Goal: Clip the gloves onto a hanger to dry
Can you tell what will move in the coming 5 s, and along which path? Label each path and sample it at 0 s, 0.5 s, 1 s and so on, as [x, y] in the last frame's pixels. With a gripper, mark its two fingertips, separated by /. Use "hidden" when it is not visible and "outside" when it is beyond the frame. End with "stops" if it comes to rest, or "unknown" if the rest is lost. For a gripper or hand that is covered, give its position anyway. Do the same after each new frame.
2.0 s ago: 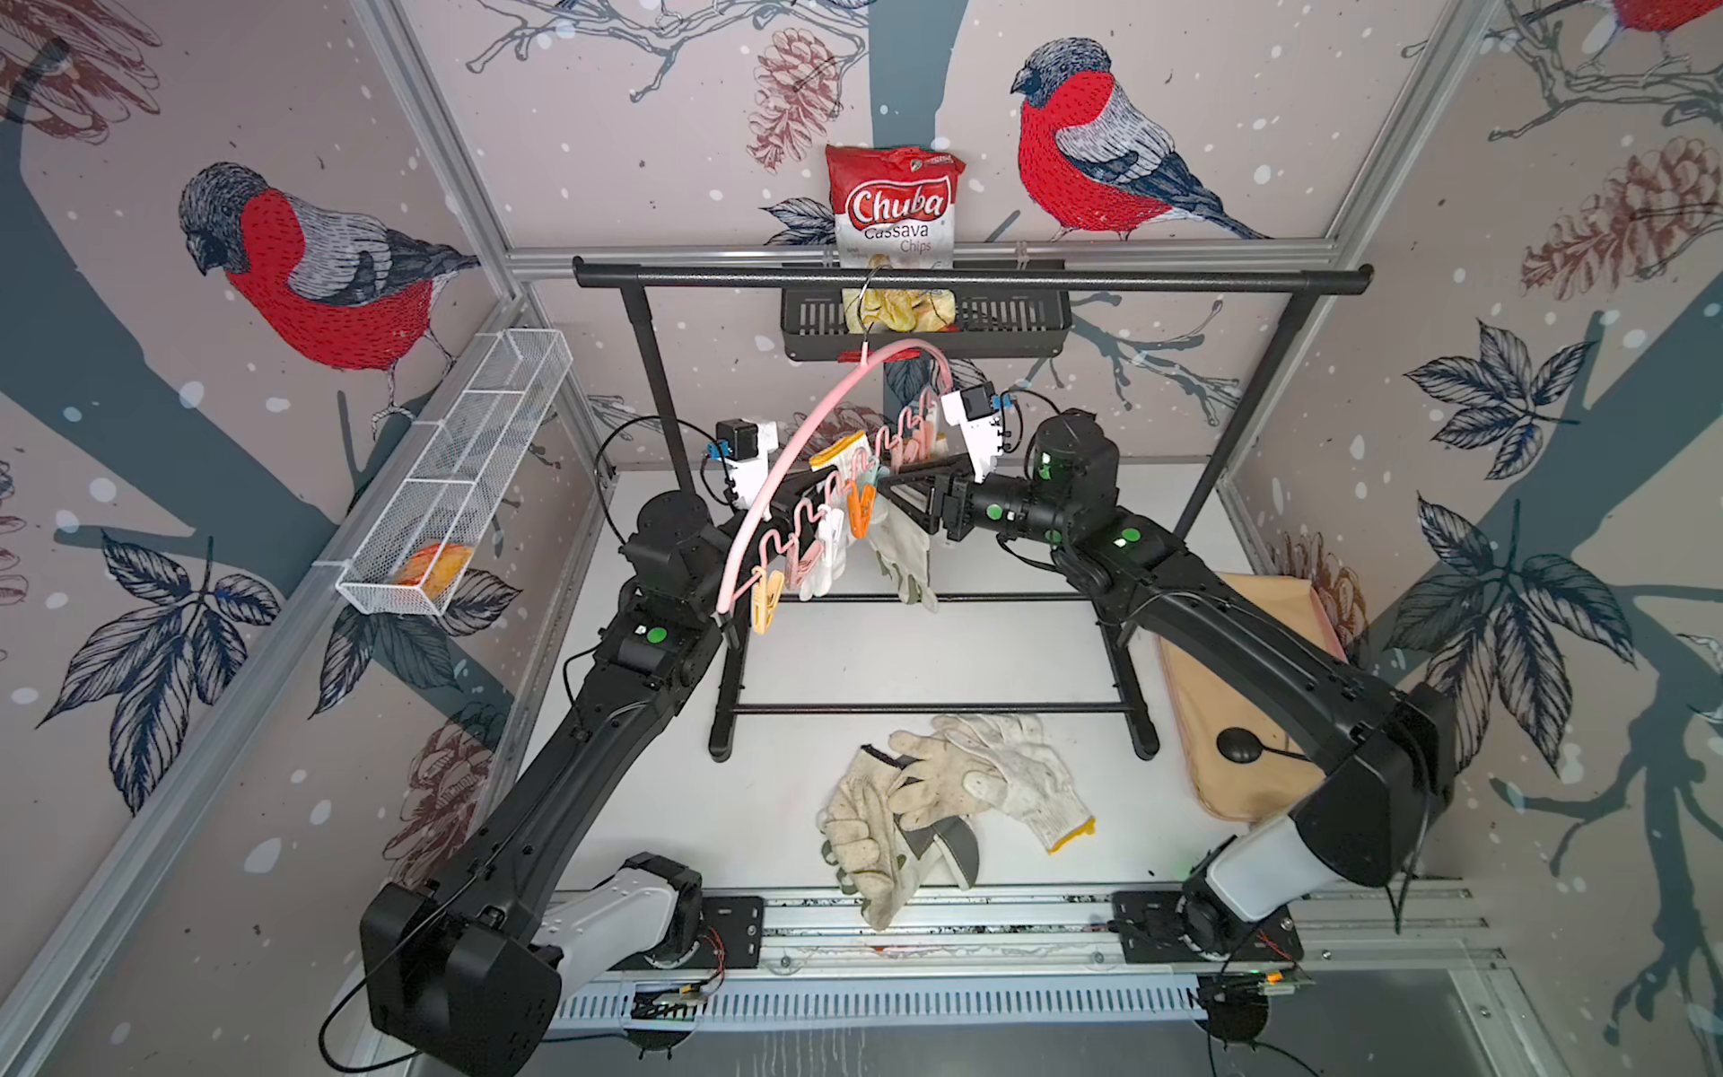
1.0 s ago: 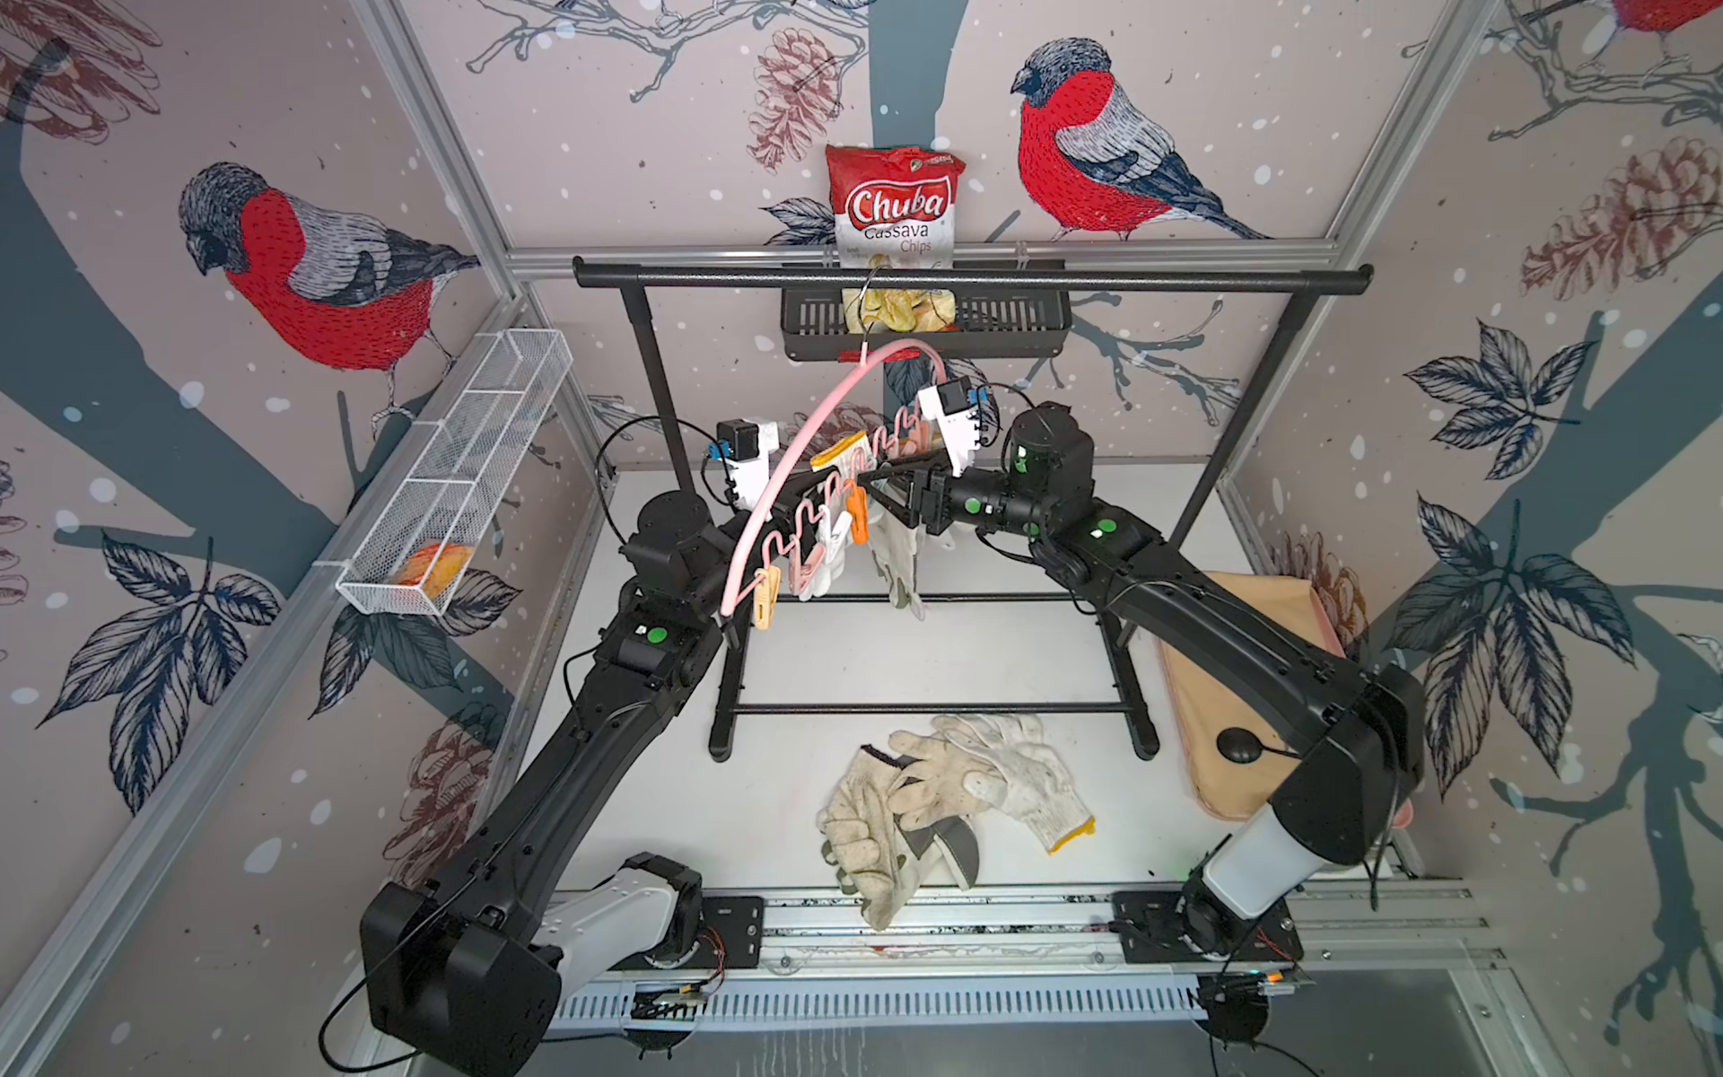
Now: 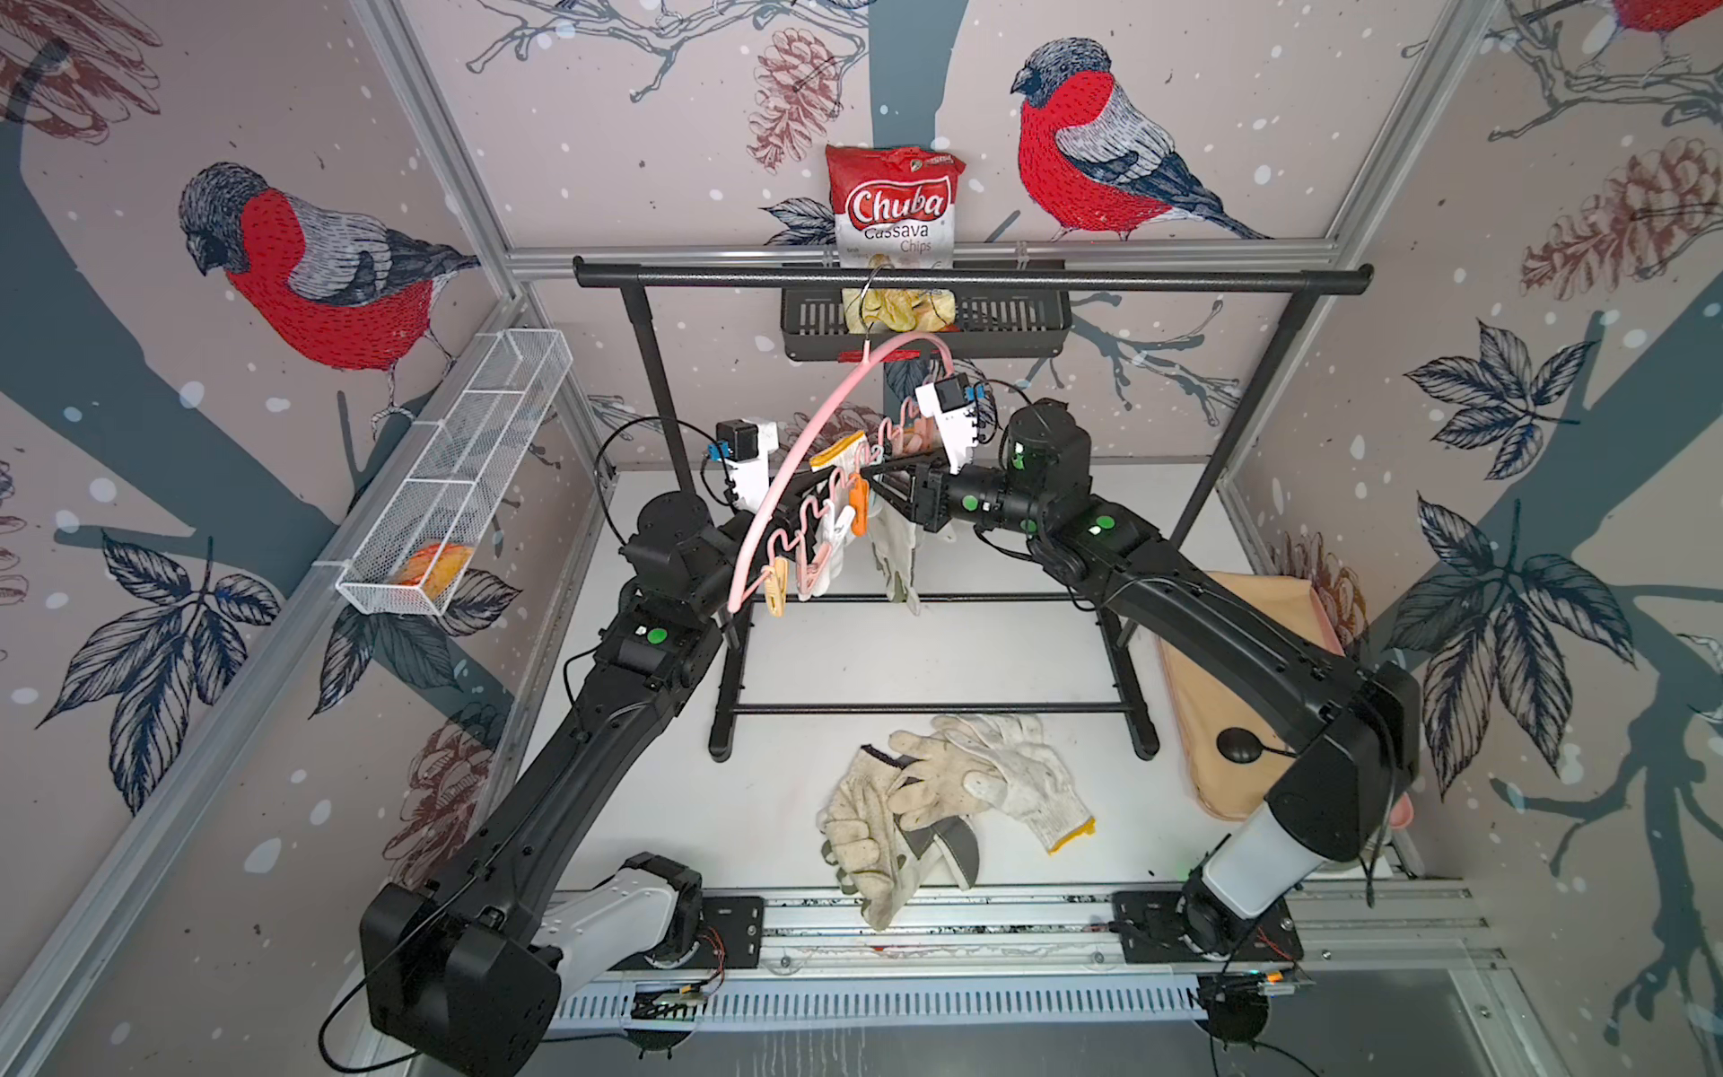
pink clip hanger: [835, 463] [840, 466] [855, 471] [866, 474] [873, 477] [877, 477] [883, 477] [888, 477] [891, 477] stops
white glove with yellow cuff: [832, 517] [822, 564] [849, 566] [858, 558] [862, 554] [864, 552] [864, 549] [872, 552] [875, 534] [878, 541] [878, 554]
greyish glove with yellow cuff: [894, 538] [901, 534] [917, 533] [921, 526] stops
robot's left gripper: [834, 471]/[835, 471] [841, 522]/[842, 523] [852, 537]/[854, 538] [858, 534]/[860, 535] [857, 524]/[858, 526] [857, 513]/[858, 514] [859, 506]/[861, 508] [873, 514]/[874, 516] [870, 497]/[871, 499] [875, 502]/[876, 503] [886, 517]/[887, 518]

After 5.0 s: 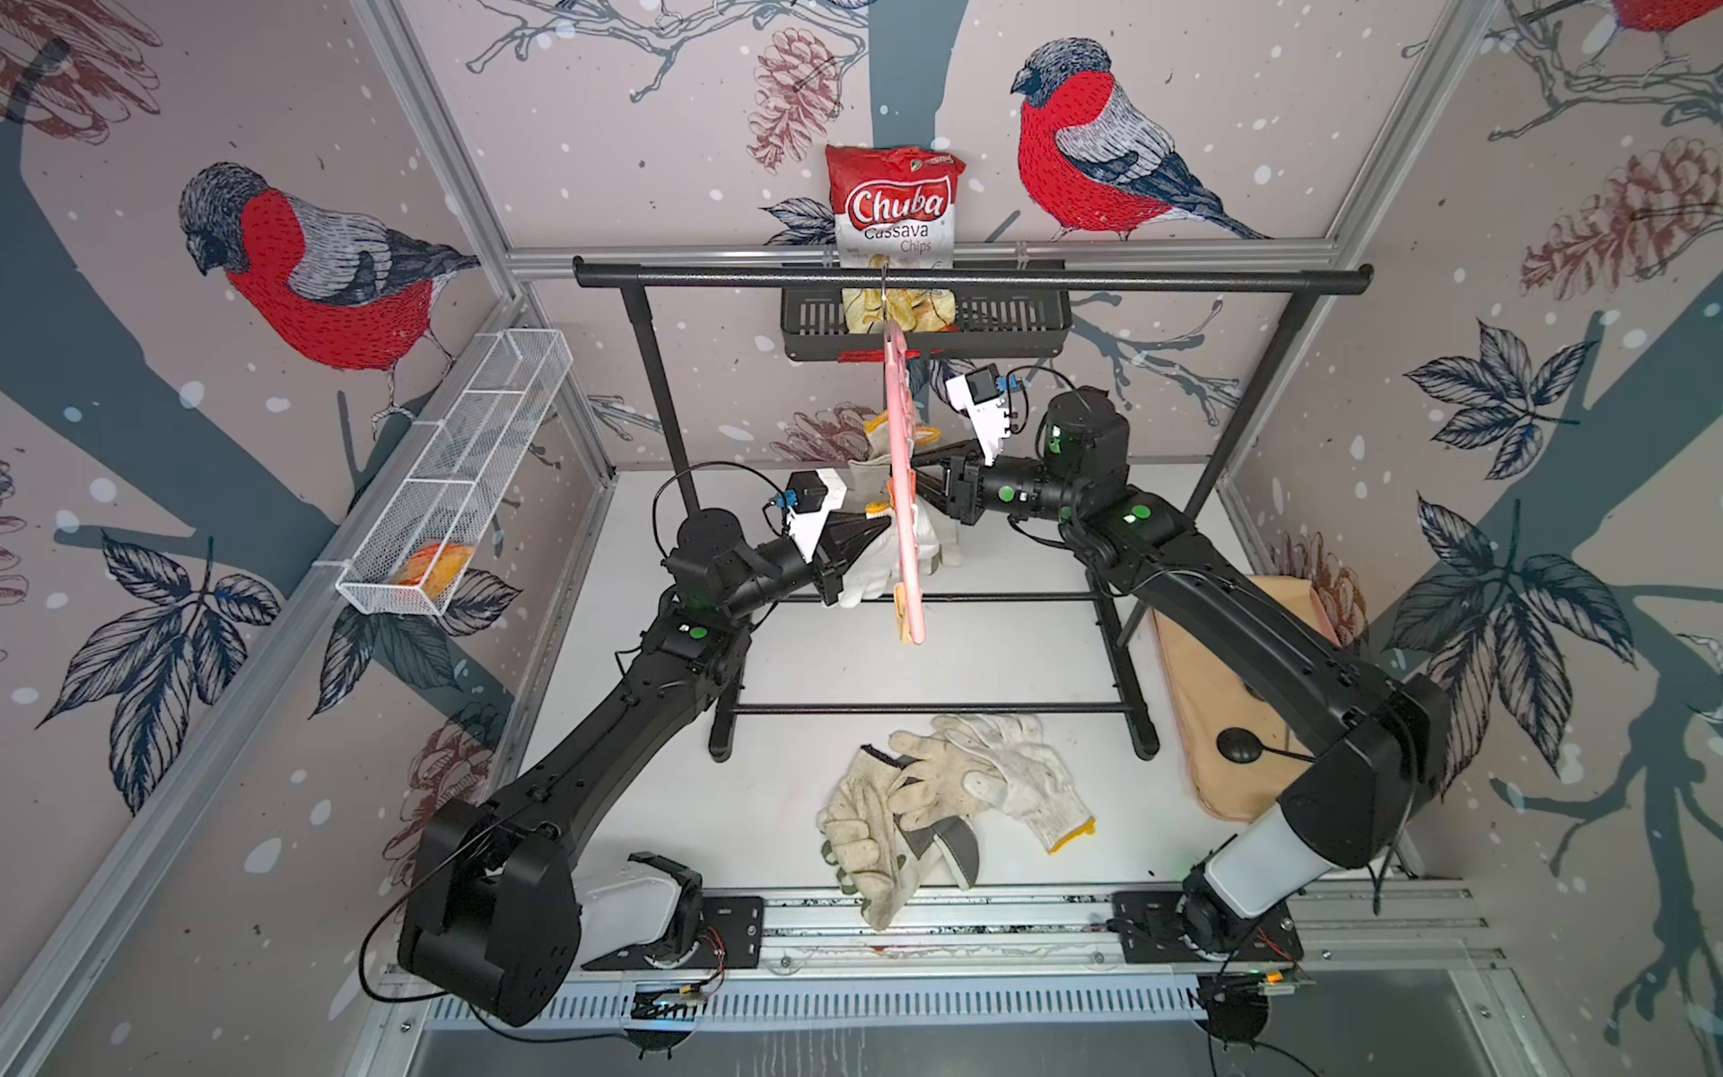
pink clip hanger: [905, 479] [913, 479] [917, 479] [918, 480] [918, 481] [921, 481] [923, 479] [928, 477] [926, 474] [942, 474] [931, 463]
greyish glove with yellow cuff: [923, 517] [921, 514] [921, 514] [920, 514] [919, 514] [917, 514] [915, 514] [908, 514] [905, 514] [899, 525] [856, 538]
robot's left gripper: [886, 517]/[888, 519] [888, 515]/[889, 517] [885, 518]/[887, 519] [889, 526]/[891, 527] [902, 526]/[903, 528] [907, 519]/[908, 521] [900, 513]/[901, 515] [895, 504]/[896, 506] [895, 499]/[896, 501] [888, 503]/[890, 506] [844, 486]/[865, 511]
robot's right gripper: [893, 469]/[900, 464] [899, 472]/[905, 468] [902, 473]/[907, 469] [901, 473]/[906, 469] [899, 475]/[904, 471] [899, 476]/[904, 472] [899, 476]/[903, 471] [900, 475]/[904, 471] [898, 477]/[906, 470] [897, 478]/[916, 465] [922, 475]/[959, 463]

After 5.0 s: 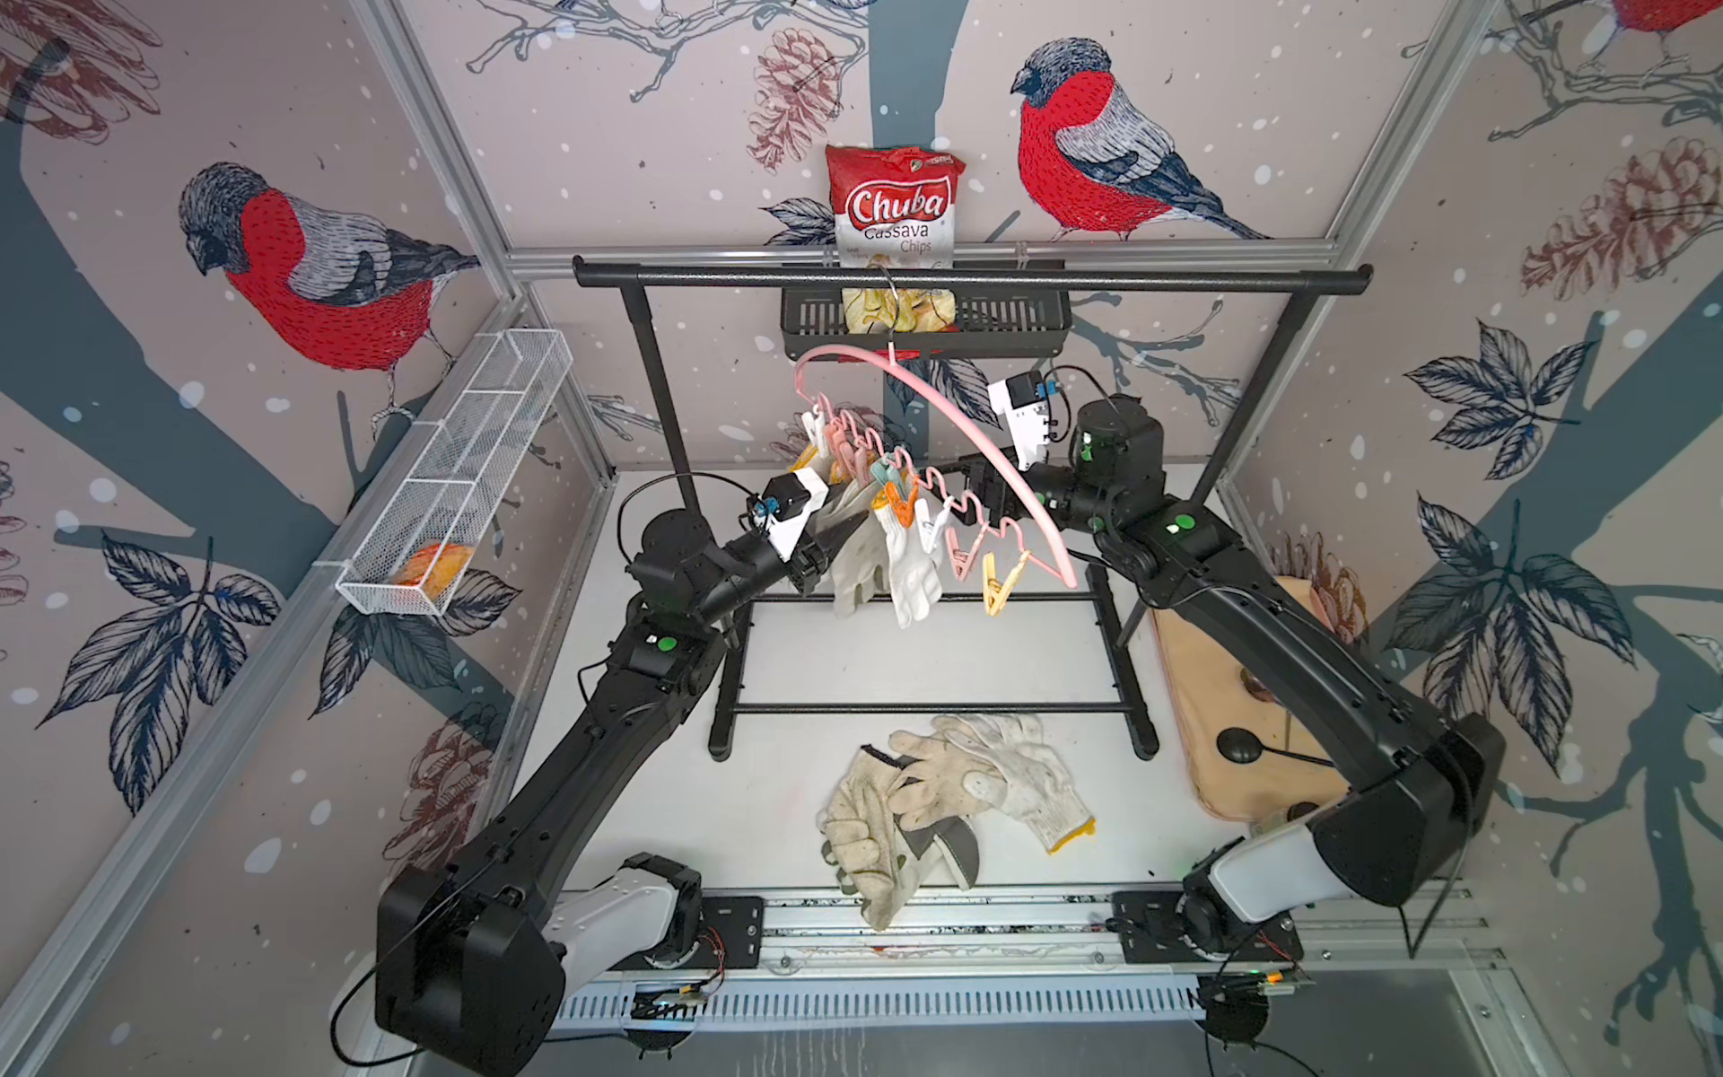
pink clip hanger: [931, 463] [934, 456] [938, 462] [930, 472] [911, 480] [890, 487] [870, 493] [845, 482] [828, 469] stops
white glove with yellow cuff: [1020, 778] [1020, 778] [1020, 778] [1020, 778] [1020, 778] [1020, 778] [1020, 778] [1019, 776] [1006, 762] [956, 733] [902, 716]
greyish glove with yellow cuff: [856, 538] [837, 538] [836, 535] [837, 527] [854, 523] [882, 524] [910, 525] [915, 532] stops
robot's left gripper: [844, 486]/[865, 511] [742, 465]/[820, 511] [777, 568]/[830, 614] [875, 693]/[894, 737] [994, 785]/[991, 852] [1030, 822]/[1021, 859] [1047, 802]/[1038, 836] [1057, 837]/[1057, 838] [1057, 759]/[1057, 760] [986, 680]/[987, 682] [895, 689]/[896, 690]
robot's right gripper: [922, 475]/[959, 463] [1009, 486]/[1060, 492] [1065, 591]/[1101, 607] [1081, 641]/[1116, 668] [1145, 644]/[1170, 682] [1157, 650]/[1179, 688] [1154, 652]/[1175, 690] [1154, 647]/[1174, 684] [1159, 635]/[1180, 671] [1095, 590]/[1117, 609] [994, 571]/[1021, 580]

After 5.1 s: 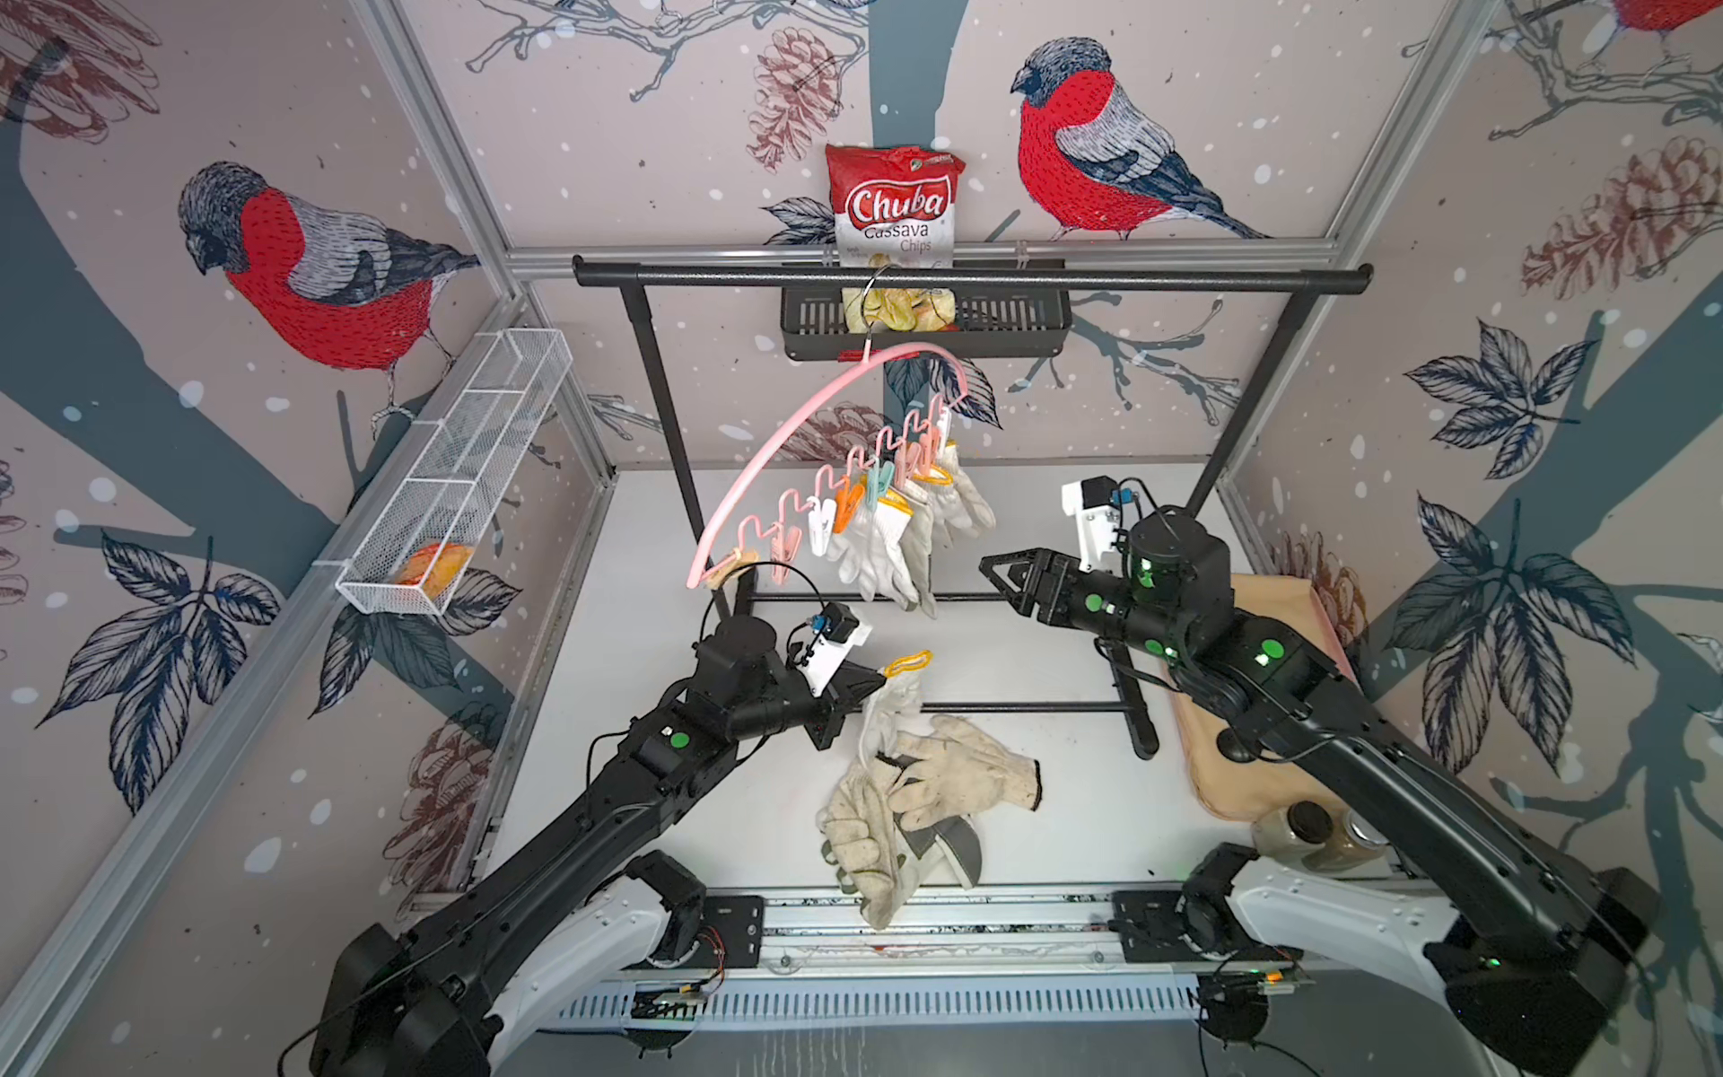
pink clip hanger: [827, 463] [827, 461] [829, 463] [835, 474] [853, 482] [864, 485] [875, 485] [859, 482] [851, 477] [841, 470] [832, 463]
white glove with yellow cuff: [891, 714] [864, 718] [853, 722] [829, 657] [832, 635] stops
robot's left gripper: [883, 679]/[884, 680] [863, 677]/[864, 678] [851, 686]/[853, 686] [827, 624]/[828, 624] [824, 605]/[824, 606] stops
robot's right gripper: [983, 564]/[1010, 571] [954, 532]/[975, 534] [944, 528]/[965, 530] [898, 536]/[920, 533] [883, 519]/[906, 516] [868, 510]/[892, 507] [858, 511]/[881, 507] [856, 507]/[878, 501] [857, 503]/[876, 496] [849, 504]/[868, 497] [843, 492]/[861, 485]

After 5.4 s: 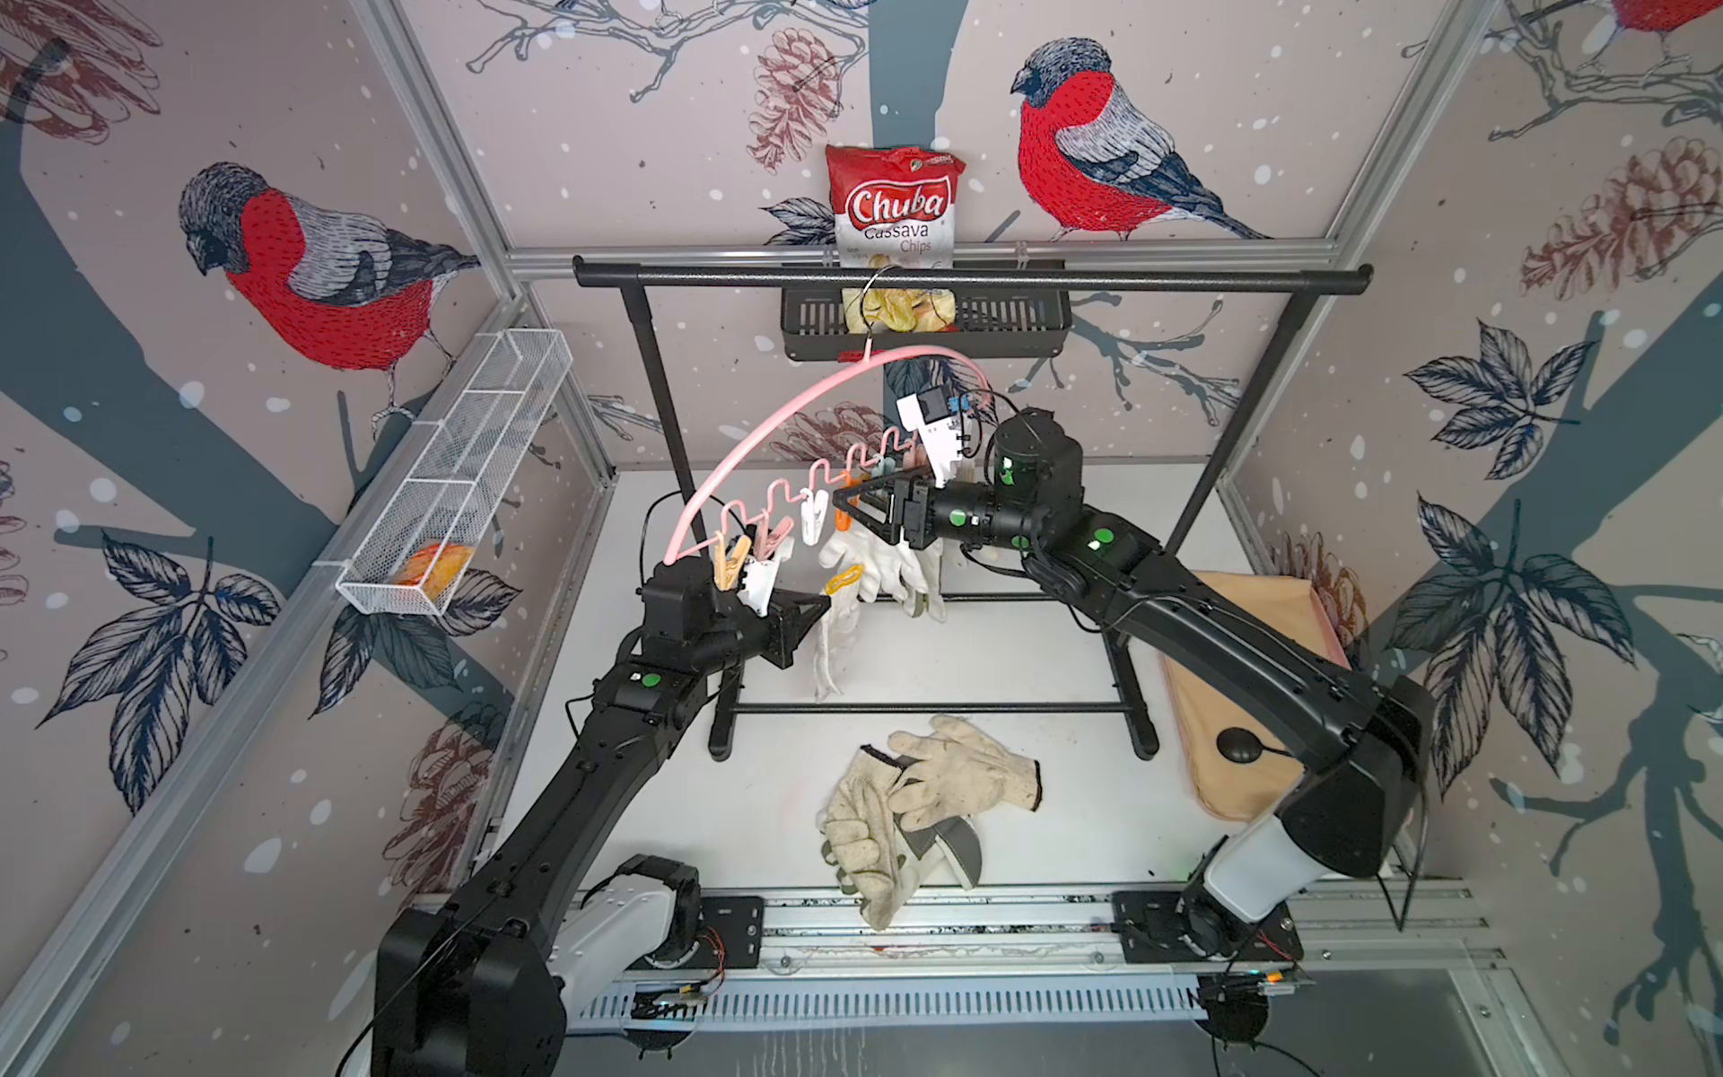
pink clip hanger: [824, 458] [827, 458] [829, 458] [832, 452] [851, 447] [883, 444] [899, 447] [942, 455] stops
white glove with yellow cuff: [878, 552] [874, 551] [870, 549] [883, 549] [902, 544] [926, 544] [940, 533] [961, 541] [975, 547] stops
white glove with yellow cuff: [837, 627] [837, 627] [837, 627] [837, 622] [848, 611] [864, 603] [861, 619] [870, 611] [896, 592] stops
greyish glove with yellow cuff: [921, 544] [919, 541] [918, 538] [929, 538] [945, 538] [961, 536] [991, 536] [1002, 522] [1031, 536] stops
robot's left gripper: [827, 601]/[828, 602] [827, 601]/[828, 602] [827, 600]/[828, 601] [827, 597]/[828, 597] [833, 585]/[834, 586] [849, 579]/[850, 580] [849, 594]/[849, 595] [855, 592]/[856, 593] [878, 567]/[878, 568] [893, 561]/[893, 562] [912, 548]/[912, 549]
robot's right gripper: [835, 498]/[854, 489] [832, 494]/[854, 486] [828, 492]/[848, 484] [835, 492]/[851, 486] [847, 487]/[858, 483] [868, 475]/[878, 471] [886, 479]/[895, 475] [927, 488]/[936, 484] [933, 498]/[941, 494] stops

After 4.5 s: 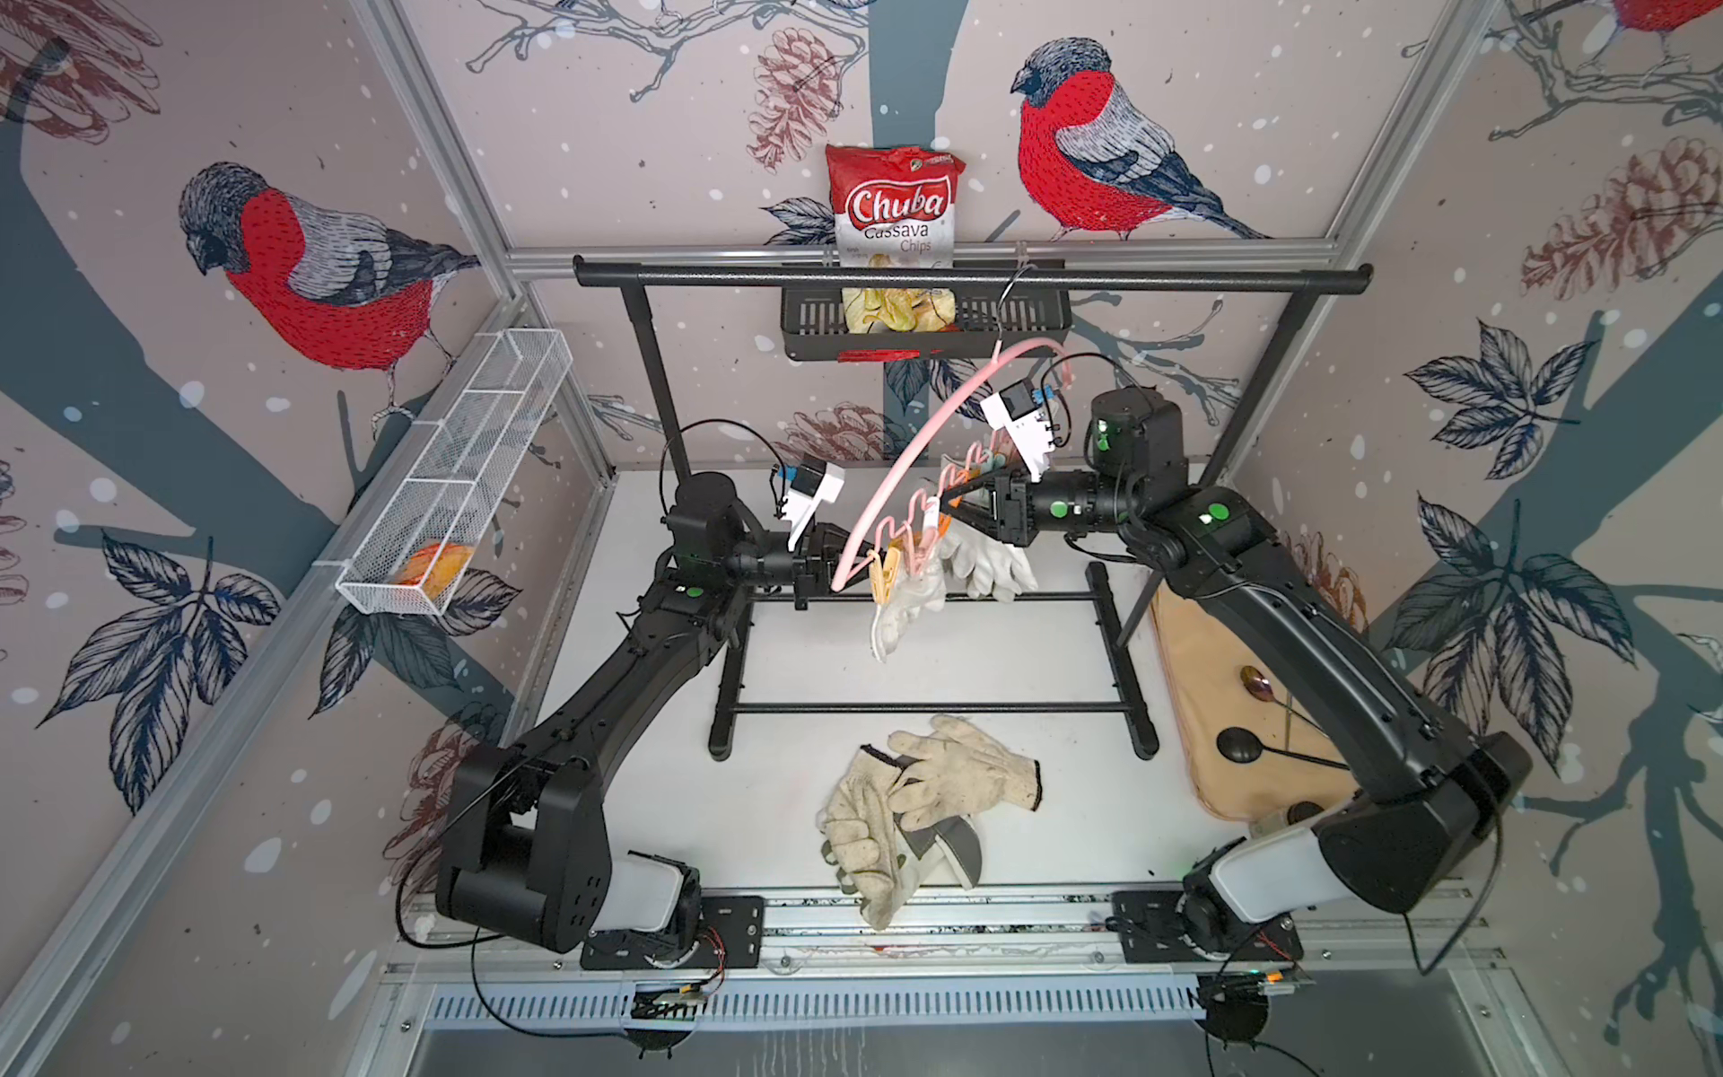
white glove with yellow cuff: [905, 590] [905, 584] [891, 582] [899, 592] [948, 566] [961, 590] [934, 541] [961, 576] [957, 567] [953, 558] [956, 576]
greyish glove with yellow cuff: [1015, 530] [1020, 536] [1018, 533] [1010, 541] [1028, 535] [1031, 549] [1023, 517] [1053, 538] stops
robot's left gripper: [893, 561]/[893, 562] [912, 548]/[912, 549] [912, 535]/[911, 536] [901, 541]/[900, 542] [864, 508]/[876, 526] [775, 527]/[833, 554] [791, 587]/[834, 599] [850, 638]/[896, 684] [907, 716]/[932, 782] [1001, 776]/[1000, 824] [1002, 791]/[996, 833]
robot's right gripper: [936, 502]/[944, 497] [941, 501]/[948, 496] [940, 504]/[946, 499] [941, 504]/[964, 486] [957, 506]/[989, 488] [1017, 517]/[1060, 509] [1065, 591]/[1105, 603] [1092, 637]/[1131, 663] [1142, 608]/[1171, 643] [1173, 583]/[1198, 620] [1185, 577]/[1204, 615]

